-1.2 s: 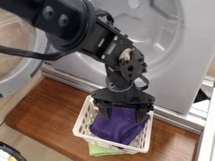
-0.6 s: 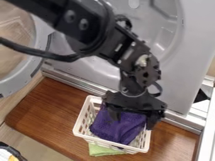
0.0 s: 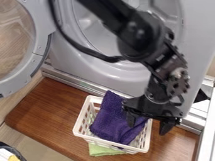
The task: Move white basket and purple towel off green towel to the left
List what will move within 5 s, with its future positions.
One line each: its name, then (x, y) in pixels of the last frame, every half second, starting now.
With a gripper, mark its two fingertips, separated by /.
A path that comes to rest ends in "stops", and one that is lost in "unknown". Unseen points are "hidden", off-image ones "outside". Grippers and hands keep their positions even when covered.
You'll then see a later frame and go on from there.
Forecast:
white plastic basket: (114, 125) (114, 125) (119, 125) (120, 125) (118, 125) (108, 117) (86, 107) (78, 109) (71, 111) (64, 113) (64, 113)
purple towel: (118, 119) (118, 119) (121, 119) (121, 119) (122, 117) (114, 109) (92, 100) (84, 101) (75, 102) (67, 103) (66, 104)
green towel: (111, 132) (111, 132) (111, 133) (111, 133) (114, 133) (118, 133) stops
black robot gripper: (131, 127)/(162, 135) (136, 133)/(164, 142) (145, 138)/(161, 143) (148, 140)/(158, 143) (148, 135)/(156, 138) (138, 123)/(146, 126) (117, 112)/(125, 114) (109, 111)/(116, 113) (100, 110)/(108, 111) (91, 109)/(99, 110) (92, 105)/(107, 106)

